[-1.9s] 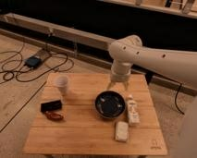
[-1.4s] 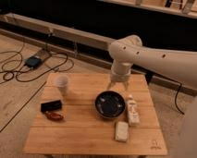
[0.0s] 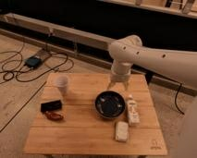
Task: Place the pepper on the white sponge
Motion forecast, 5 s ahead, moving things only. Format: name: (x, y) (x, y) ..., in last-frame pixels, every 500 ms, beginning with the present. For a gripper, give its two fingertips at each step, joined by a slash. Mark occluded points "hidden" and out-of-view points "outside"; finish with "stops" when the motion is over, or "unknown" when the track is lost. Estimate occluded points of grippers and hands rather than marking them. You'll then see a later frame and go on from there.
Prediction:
robot's right gripper: (107, 91)/(126, 90) (106, 91)/(125, 90) (89, 98)/(107, 92) (74, 110)/(90, 99) (63, 120)/(77, 106) (55, 128)/(67, 112) (49, 128)/(61, 113) (46, 127)/(57, 112) (46, 127)/(56, 112) (47, 126)/(57, 113) (51, 121)/(53, 118)

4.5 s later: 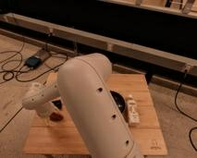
dark red pepper: (54, 116) (55, 118) (62, 118) (81, 113) (98, 114) (107, 119) (116, 124) (122, 128) (125, 129) (124, 129) (123, 129)
robot's right gripper: (47, 126)/(57, 113) (51, 121)/(53, 118) (58, 119)/(59, 118) (76, 113)/(77, 112) (94, 113)/(95, 112) (105, 116)/(106, 116) (116, 123)/(117, 123) (121, 126)/(122, 125) (123, 127)/(125, 127) (119, 128)/(127, 127) (112, 128)/(132, 126)

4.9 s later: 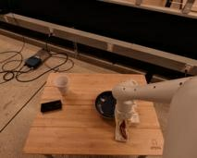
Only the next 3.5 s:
robot's right gripper: (113, 128)/(131, 126) (111, 127)/(132, 125) (111, 124)/(133, 121) (109, 112)/(130, 109) stops

